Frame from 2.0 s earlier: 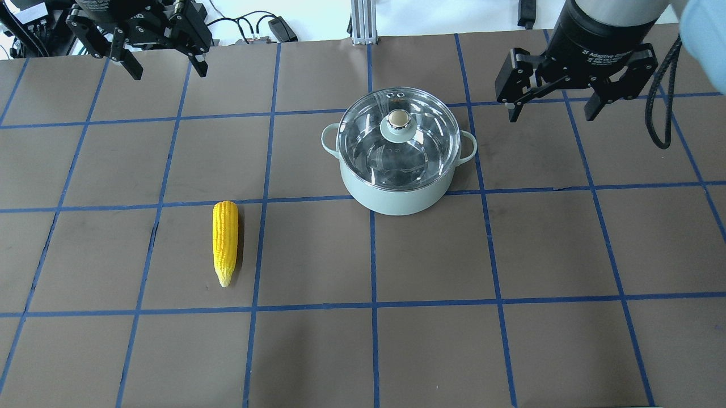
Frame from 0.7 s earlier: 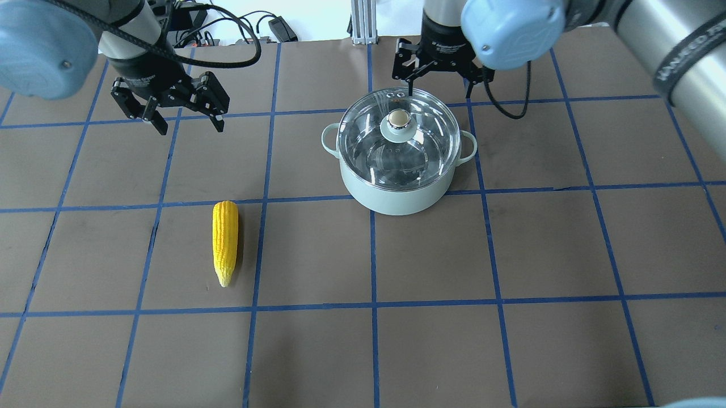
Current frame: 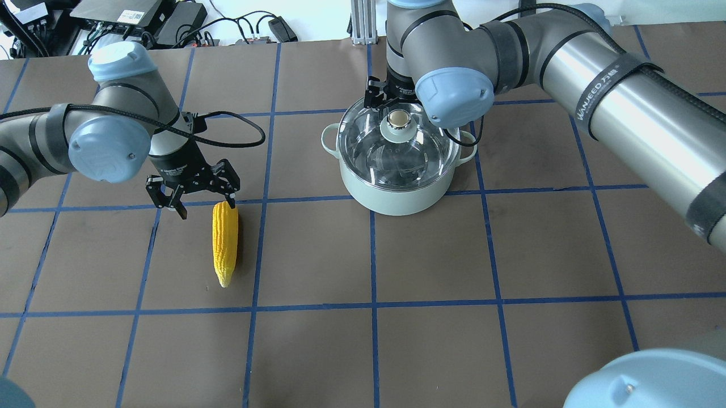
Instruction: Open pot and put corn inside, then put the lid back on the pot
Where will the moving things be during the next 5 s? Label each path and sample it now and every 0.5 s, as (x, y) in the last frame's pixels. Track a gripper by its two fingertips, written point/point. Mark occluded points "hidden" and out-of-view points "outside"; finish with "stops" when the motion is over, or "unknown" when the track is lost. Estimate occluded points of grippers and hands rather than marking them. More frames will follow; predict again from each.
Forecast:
yellow corn cob: (226, 241) (226, 241) (226, 241) (226, 241) (224, 243) (250, 216) (295, 168) (340, 120) (369, 117) (389, 123) (384, 137)
glass pot lid with knob: (398, 138) (398, 138) (402, 138) (404, 131) (448, 132) (488, 133) (517, 133) (545, 133) stops
robot's left gripper: (187, 213)/(231, 203) (197, 225)/(239, 216) (203, 237)/(244, 228) (211, 232)/(249, 225) (220, 231)/(239, 228) (218, 223)/(235, 220) (250, 161)/(267, 157) (331, 101)/(347, 98) (382, 103)/(397, 100) (382, 106)/(397, 103) (372, 116)/(393, 113)
robot's right gripper: (384, 117)/(429, 120) (382, 123)/(424, 125) (390, 125)/(415, 126) (389, 114)/(414, 116) (434, 109)/(466, 108) (521, 112)/(555, 109) (530, 112)/(564, 109) stops

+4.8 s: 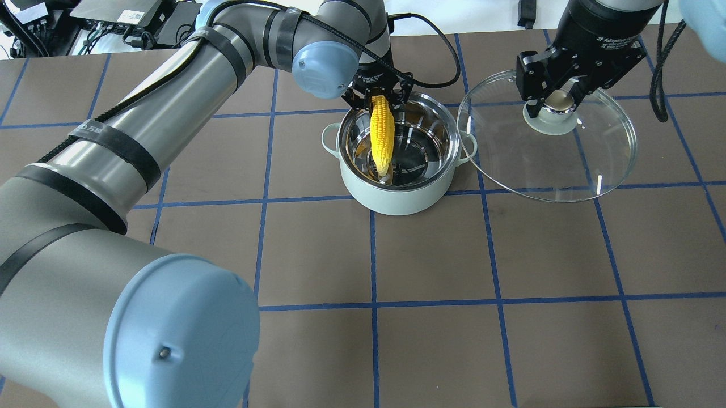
yellow corn cob: (382, 134) (387, 142) (392, 151) stops
glass pot lid with knob: (547, 135) (548, 134) (547, 133) (475, 124) (416, 122) (400, 133) (397, 137) stops
robot's left gripper: (375, 116)/(391, 113) (366, 112)/(400, 107) (357, 95)/(398, 90) (301, 85)/(351, 84) (189, 97)/(243, 96) (176, 130)/(231, 129) stops
robot's right gripper: (532, 115)/(565, 110) (531, 115)/(565, 110) (534, 112)/(567, 108) (482, 91)/(512, 86) (398, 102)/(424, 100) (386, 116)/(411, 116) (385, 124)/(409, 124) stops

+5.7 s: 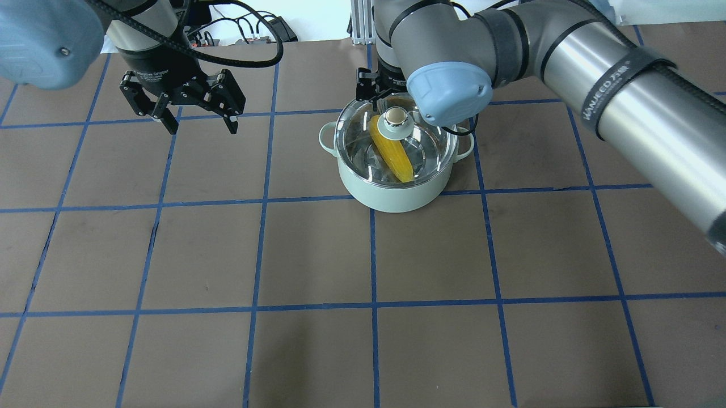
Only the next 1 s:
robot's right gripper: (377, 109)/(425, 108) (415, 120)/(475, 119) (500, 103)/(566, 105)

